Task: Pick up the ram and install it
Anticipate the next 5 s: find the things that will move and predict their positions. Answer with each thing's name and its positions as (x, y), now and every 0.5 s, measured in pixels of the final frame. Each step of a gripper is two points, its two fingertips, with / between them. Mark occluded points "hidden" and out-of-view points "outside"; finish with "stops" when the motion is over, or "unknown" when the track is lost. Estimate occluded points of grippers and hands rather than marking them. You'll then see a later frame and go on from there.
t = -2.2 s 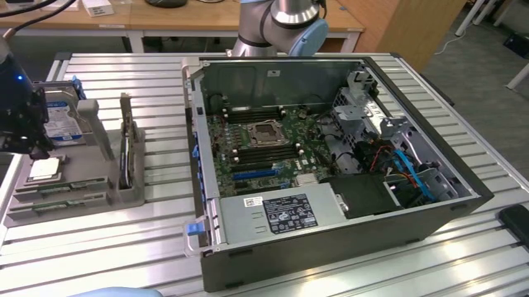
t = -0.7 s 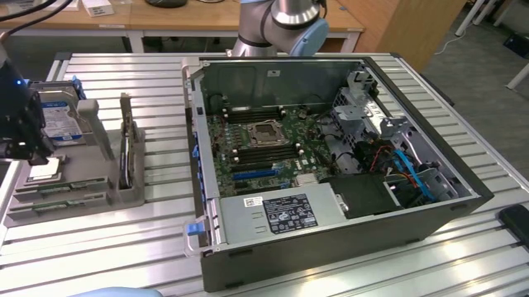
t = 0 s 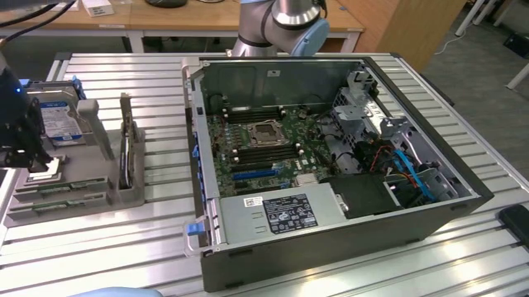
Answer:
gripper: (41, 164)/(39, 171) (42, 166)/(40, 172) (43, 168)/(41, 175) (44, 171)/(43, 178) (44, 176)/(43, 183) (44, 182)/(43, 189) (44, 189)/(43, 196) (44, 191)/(43, 198) (45, 191)/(44, 198) (48, 193)/(48, 200) (52, 194)/(51, 201)

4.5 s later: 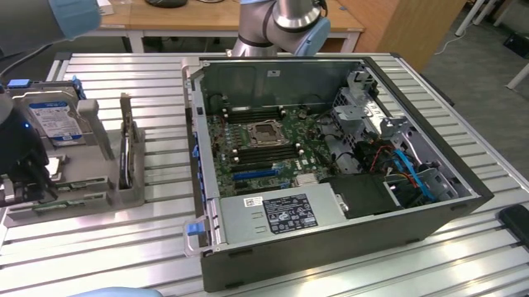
gripper: (48, 193)/(48, 200) (52, 194)/(51, 201) (55, 194)/(55, 201) (57, 196)/(56, 203) (58, 197)/(58, 204) (59, 198)/(59, 205) (60, 199)/(60, 205) stops

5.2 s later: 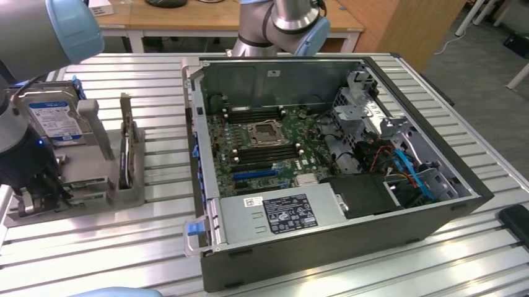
green RAM stick: (59, 205) (59, 205) (59, 205) (58, 205) (58, 204) (58, 204) (58, 204) (57, 203) (55, 201) (53, 198) (51, 195)
gripper: (62, 202)/(62, 209) (63, 202)/(62, 209) (63, 202)/(62, 209) (63, 202)/(62, 209) (63, 204)/(62, 207) (63, 204)/(62, 207) (63, 204)/(62, 207) (61, 203)/(61, 205) (60, 201)/(60, 203) (58, 198)/(58, 201) (56, 196)/(56, 198)

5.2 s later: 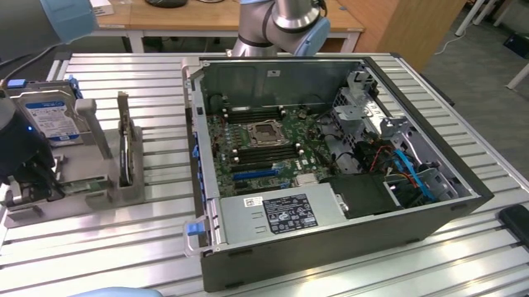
green RAM stick: (50, 194) (49, 192) (47, 189) (45, 186) (42, 183) (40, 179) (37, 175) (34, 170) (32, 166) (30, 163) (27, 160)
gripper: (55, 195)/(55, 197) (53, 192)/(53, 194) (51, 189)/(51, 191) (49, 186)/(49, 188) (46, 183)/(46, 185) (43, 179)/(43, 181) (40, 175)/(39, 177) (36, 170)/(36, 172) (33, 166)/(33, 168) (30, 162)/(30, 164) (28, 159)/(28, 162)

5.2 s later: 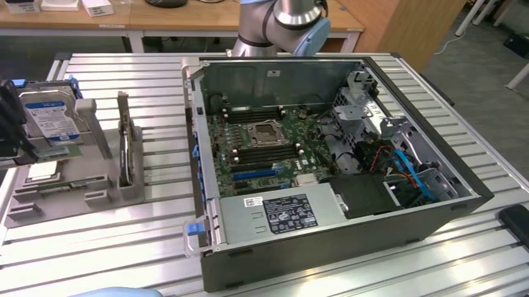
green RAM stick: (26, 158) (26, 158) (26, 157) (33, 154) (42, 151) (49, 149) (55, 147) (59, 145) (62, 143) (65, 139) (67, 137)
gripper: (28, 158)/(27, 160) (26, 156)/(26, 159) (27, 156)/(27, 158) (37, 155)/(36, 157) (45, 151)/(45, 154) (54, 148)/(53, 150) (61, 146)/(61, 148) (63, 146)/(62, 148) (67, 143)/(67, 145) (71, 139)/(71, 141) (74, 136)/(74, 138)

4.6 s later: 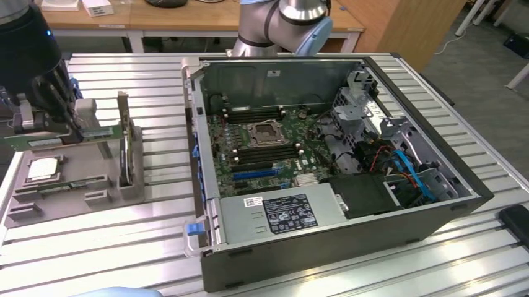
green RAM stick: (65, 139) (68, 136) (71, 133) (75, 133) (83, 132) (98, 131) (113, 130) (130, 128) (145, 126) (157, 125) (170, 124)
gripper: (72, 138)/(71, 140) (75, 135)/(75, 137) (78, 133)/(78, 135) (79, 133)/(79, 135) (89, 132)/(89, 134) (105, 131)/(105, 133) (121, 130)/(120, 132) (135, 128)/(135, 130) (148, 127)/(148, 129) (161, 125)/(161, 127) (175, 124)/(175, 125)

